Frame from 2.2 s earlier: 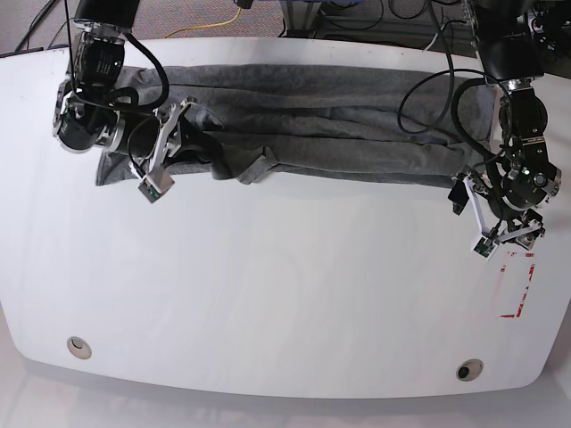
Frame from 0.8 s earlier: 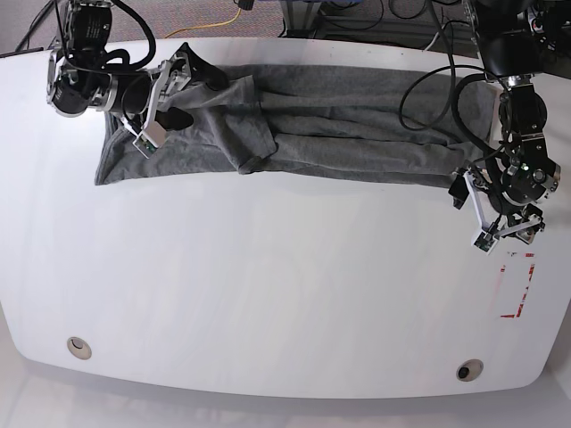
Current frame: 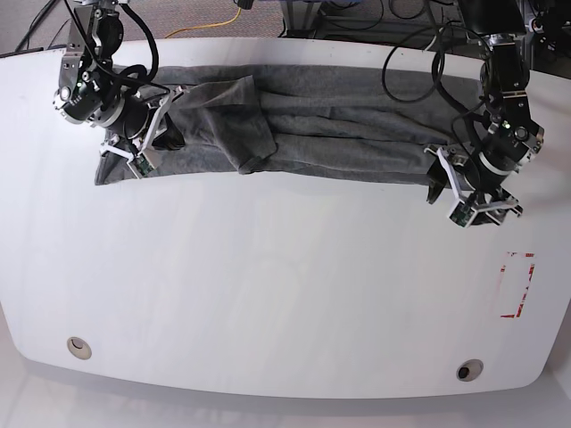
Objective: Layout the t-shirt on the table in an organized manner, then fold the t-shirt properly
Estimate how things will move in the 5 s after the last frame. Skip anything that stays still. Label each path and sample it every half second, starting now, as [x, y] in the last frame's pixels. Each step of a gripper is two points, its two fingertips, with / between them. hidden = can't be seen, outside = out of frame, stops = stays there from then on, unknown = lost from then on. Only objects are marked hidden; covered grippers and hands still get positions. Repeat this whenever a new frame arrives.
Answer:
grey t-shirt: [296, 123] [296, 123] [296, 123] [285, 144] [276, 160] stops
robot's left gripper: [465, 230]/[432, 208] [433, 168]/[432, 168] [441, 126]/[441, 126] [432, 149]/[432, 149] [421, 155]/[421, 155] [462, 183]/[449, 174] [494, 200]/[451, 184] [485, 200]/[445, 188] [478, 206]/[439, 198] [456, 201]/[435, 194] [457, 202]/[440, 196]
robot's right gripper: [181, 148]/[180, 148] [188, 130]/[188, 130] [194, 106]/[193, 106] [183, 133]/[183, 133] [168, 146]/[168, 146] [167, 149]/[167, 149] stops

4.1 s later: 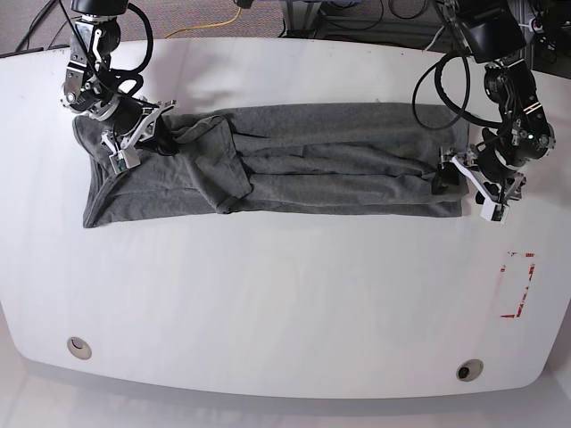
robot's left gripper: [476, 206]/[437, 197] [456, 201]/[438, 195] [457, 201]/[444, 196] [471, 189]/[470, 189] [478, 184]/[477, 184] [477, 163]/[476, 162] [506, 169]/[471, 147] [537, 169]/[501, 154] [502, 150]/[468, 137] [484, 135]/[452, 126] [461, 143]/[429, 134]

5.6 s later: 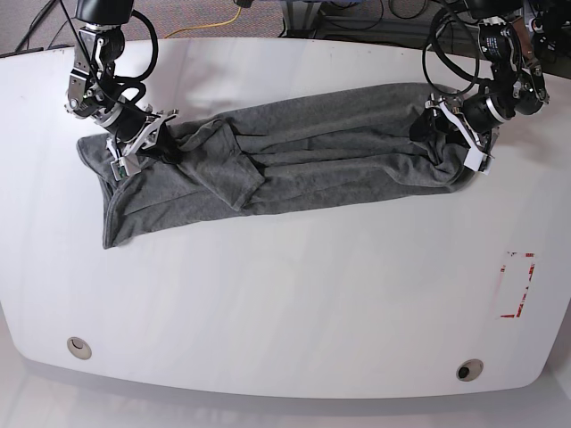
grey t-shirt: [278, 160] [278, 162] [277, 165] [276, 166] [274, 164] [261, 166] [263, 165] [274, 164] [280, 163] [285, 159] [286, 158]
robot's left gripper: [438, 147]/[415, 140] [430, 146]/[428, 145] [446, 159]/[444, 158] [443, 165]/[441, 163] [404, 168]/[402, 166] [368, 174]/[366, 172] [376, 177]/[373, 175] [430, 159]/[428, 157] [454, 160]/[452, 158] [484, 165]/[458, 142] [519, 207]/[491, 188]

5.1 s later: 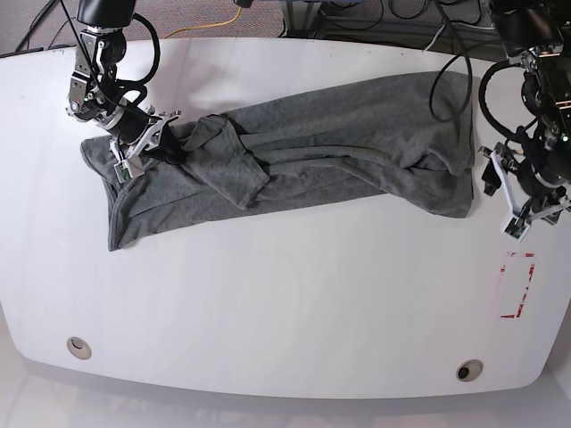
robot's left gripper: [515, 215]/[486, 197] [492, 224]/[460, 211] [471, 221]/[442, 213] [453, 224]/[425, 216] [446, 215]/[444, 215] [456, 223]/[455, 222] [459, 213]/[457, 212] [459, 187]/[457, 185] [462, 158]/[460, 157] [462, 135]/[460, 134] [473, 139]/[449, 118]

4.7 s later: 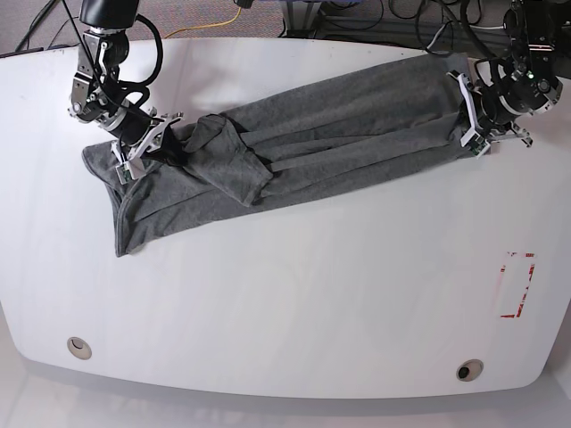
robot's left gripper: [463, 134]/[459, 130] [476, 139]/[449, 116] [508, 158]/[477, 144] [495, 141]/[470, 137] [471, 135]/[450, 131] [467, 125]/[447, 122] [493, 132]/[473, 128] [499, 122]/[472, 115] [469, 115]/[443, 109] [457, 125]/[430, 119] [438, 137]/[422, 133]

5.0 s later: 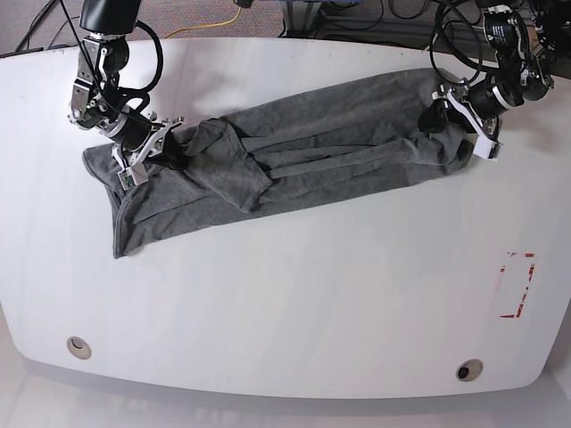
grey t-shirt: [280, 158] [279, 162] [278, 166] [277, 169] [256, 172] [232, 175] [220, 176] [218, 176] [216, 174] stops
robot's left gripper: [438, 137]/[422, 133] [436, 133]/[433, 133] [449, 147]/[446, 146] [456, 174]/[453, 172] [404, 188]/[401, 187] [333, 191]/[329, 189] [305, 189]/[301, 186] [297, 191]/[294, 189] [267, 187]/[263, 184] [253, 209]/[231, 177] [263, 243]/[241, 205]

